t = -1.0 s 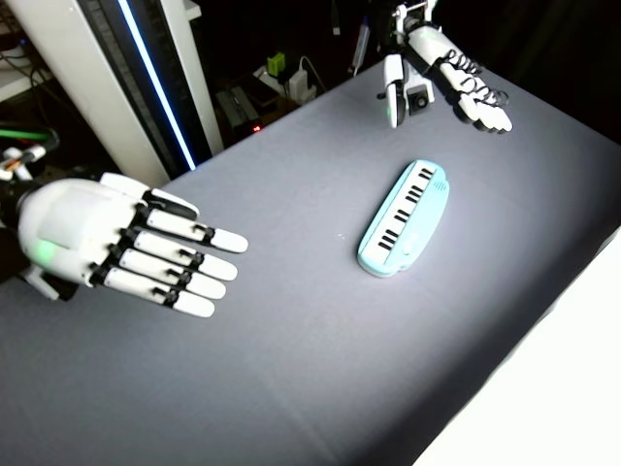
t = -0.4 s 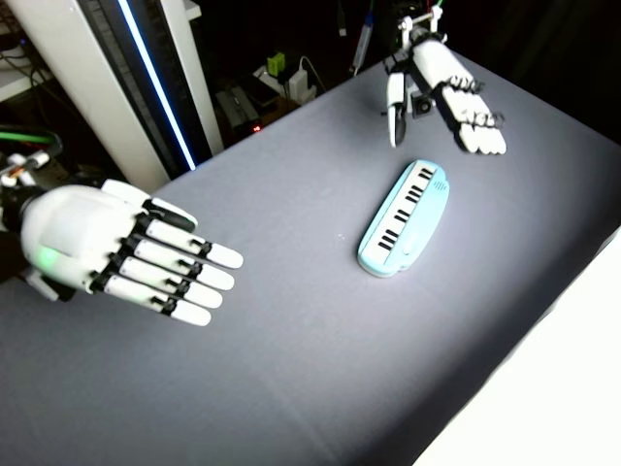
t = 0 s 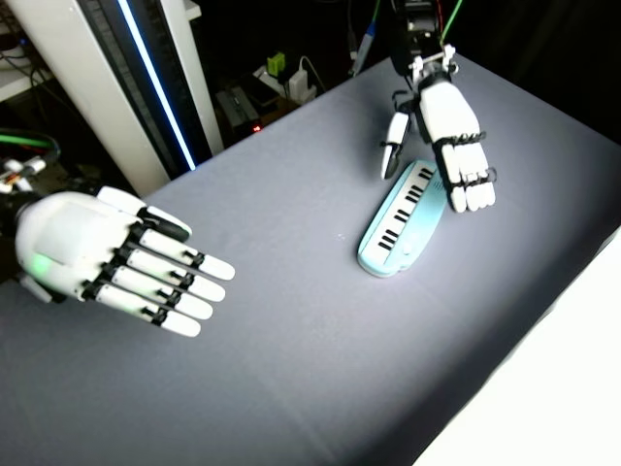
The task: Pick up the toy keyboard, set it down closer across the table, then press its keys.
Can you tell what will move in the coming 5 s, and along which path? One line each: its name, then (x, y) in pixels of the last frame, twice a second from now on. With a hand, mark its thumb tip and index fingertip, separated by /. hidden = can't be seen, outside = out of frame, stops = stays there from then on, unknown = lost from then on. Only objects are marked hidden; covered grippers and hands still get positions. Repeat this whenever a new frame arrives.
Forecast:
light blue toy keyboard: (405, 217) (405, 217) (405, 217) (405, 217) (403, 215) (374, 227) (311, 262) (292, 281) stops
left robot hand: (189, 234)/(233, 273) (188, 236)/(232, 275) (187, 237)/(232, 276) (187, 237)/(232, 276) (188, 236)/(232, 275) (187, 224)/(230, 262) (181, 199)/(224, 234) (181, 195)/(224, 229) (185, 197)/(233, 230) (205, 207)/(254, 244) (228, 219)/(278, 261)
right robot hand: (385, 178)/(460, 211) (377, 191)/(442, 236) (379, 197)/(435, 243) (381, 199)/(434, 242) (379, 197)/(430, 240) (353, 204)/(395, 249) (300, 228)/(322, 280) (277, 242)/(289, 310) (308, 205)/(350, 261) (348, 171)/(404, 205) (387, 140)/(452, 152)

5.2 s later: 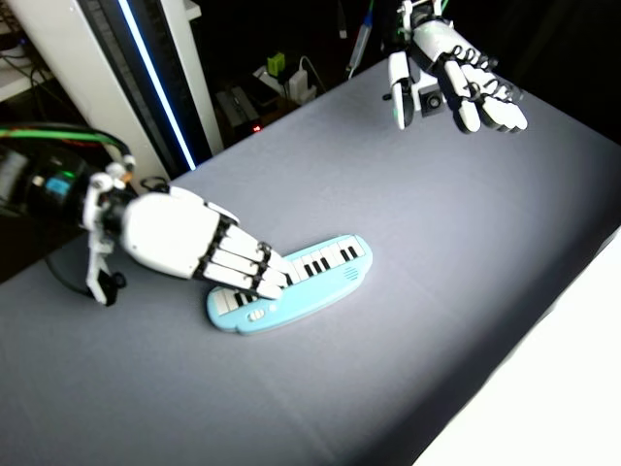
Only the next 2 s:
left robot hand: (238, 223)/(287, 268) (221, 234)/(273, 275) (221, 227)/(270, 273) (181, 191)/(224, 216) (141, 144)/(150, 117)
right robot hand: (403, 128)/(472, 131) (408, 128)/(480, 130) (408, 128)/(480, 129) (421, 112)/(507, 92) (429, 49)/(495, 17)

